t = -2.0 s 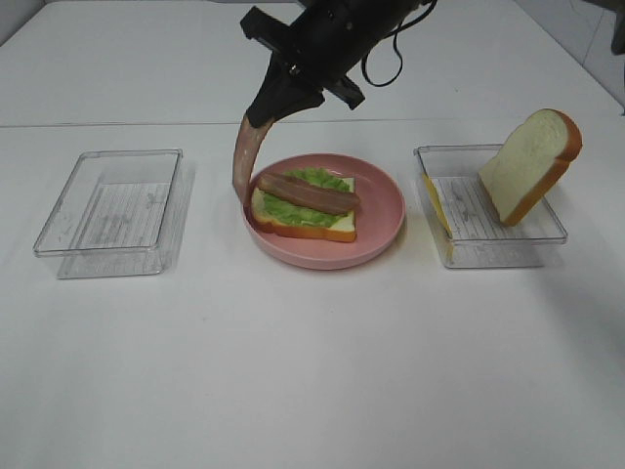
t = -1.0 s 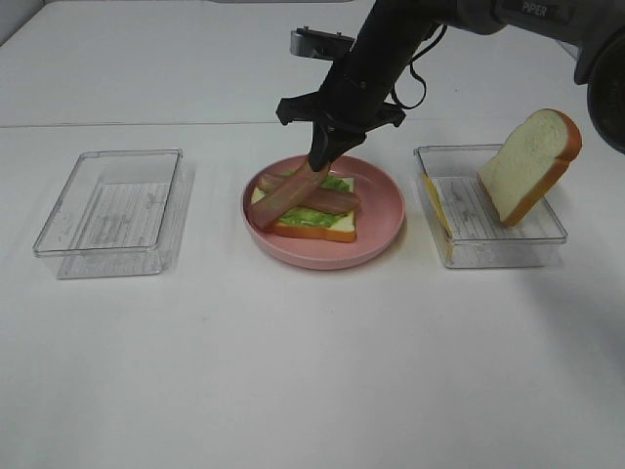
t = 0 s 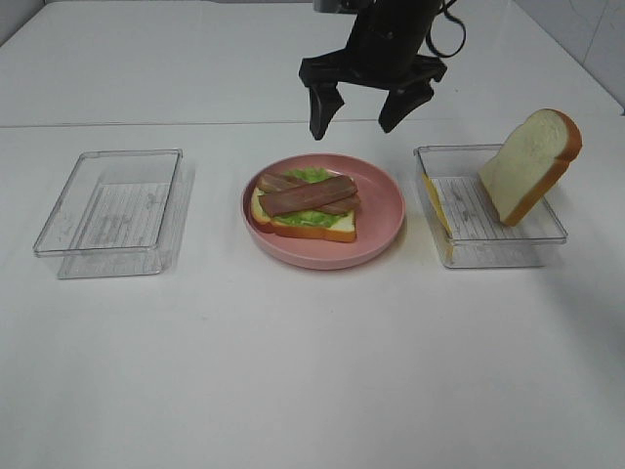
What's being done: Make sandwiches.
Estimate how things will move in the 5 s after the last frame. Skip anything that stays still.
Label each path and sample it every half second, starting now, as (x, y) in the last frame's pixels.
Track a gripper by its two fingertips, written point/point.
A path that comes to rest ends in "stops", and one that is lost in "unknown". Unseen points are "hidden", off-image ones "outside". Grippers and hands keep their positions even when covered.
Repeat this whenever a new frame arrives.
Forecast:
yellow cheese slice: (437, 211) (437, 211) (437, 211) (437, 211) (437, 211) (438, 211) (441, 212) (443, 209) (426, 186) (358, 127) (306, 144)
black robot gripper: (317, 140)/(385, 132) (362, 132)/(442, 124) (409, 215)/(489, 200) (401, 214)/(474, 209) (404, 218)/(466, 214) (414, 219)/(458, 216) (428, 221)/(449, 219) (437, 217)/(448, 214) (423, 199)/(434, 194) (362, 134)/(370, 130) (308, 147)/(316, 144)

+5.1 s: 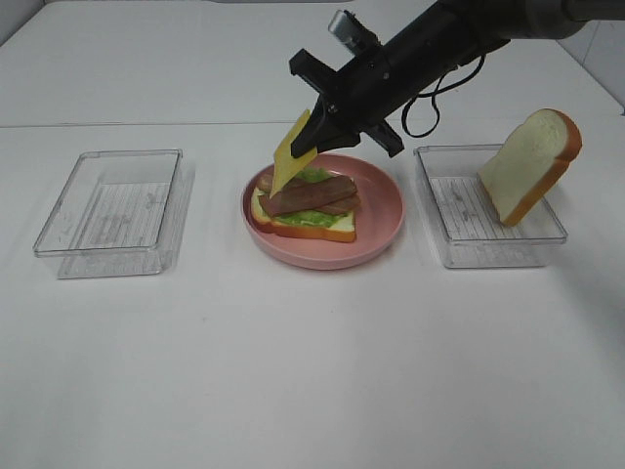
yellow cheese slice: (294, 153) (292, 171) (296, 180) (301, 187) (306, 194) stops
white bread slice: (530, 166) (530, 166) (530, 166) (530, 166) (530, 166) (530, 166) (530, 166) (529, 167) (515, 155) (478, 105) (441, 54)
black robot gripper: (294, 155)/(302, 153) (295, 173)/(303, 171) (345, 142)/(372, 141) (407, 98)/(456, 98) (469, 55)/(541, 55) (527, 77)/(602, 88) (518, 133)/(586, 148) (511, 154)/(561, 165) (510, 142)/(538, 144) (475, 86)/(503, 95) (439, 31)/(468, 47)

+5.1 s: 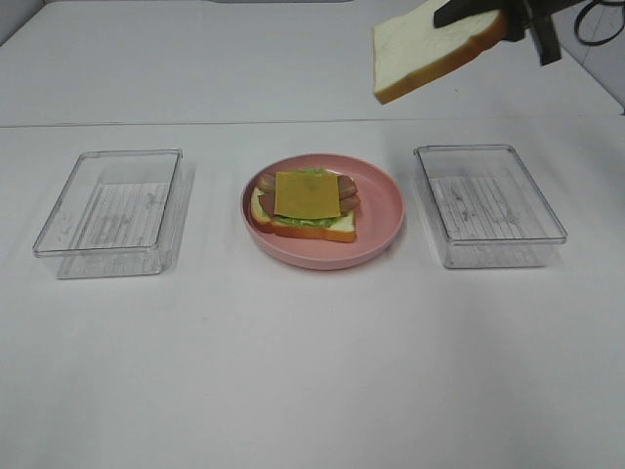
white bread slice: (436, 47) (373, 99) (311, 151) (310, 172) (315, 180) (318, 186) stops
black robot gripper: (435, 23)/(463, 40) (372, 78)/(400, 96) (310, 133)/(338, 152) (298, 149)/(343, 178) (327, 128)/(384, 150) (379, 96)/(445, 104) (516, 103)/(572, 103) outside outside outside outside

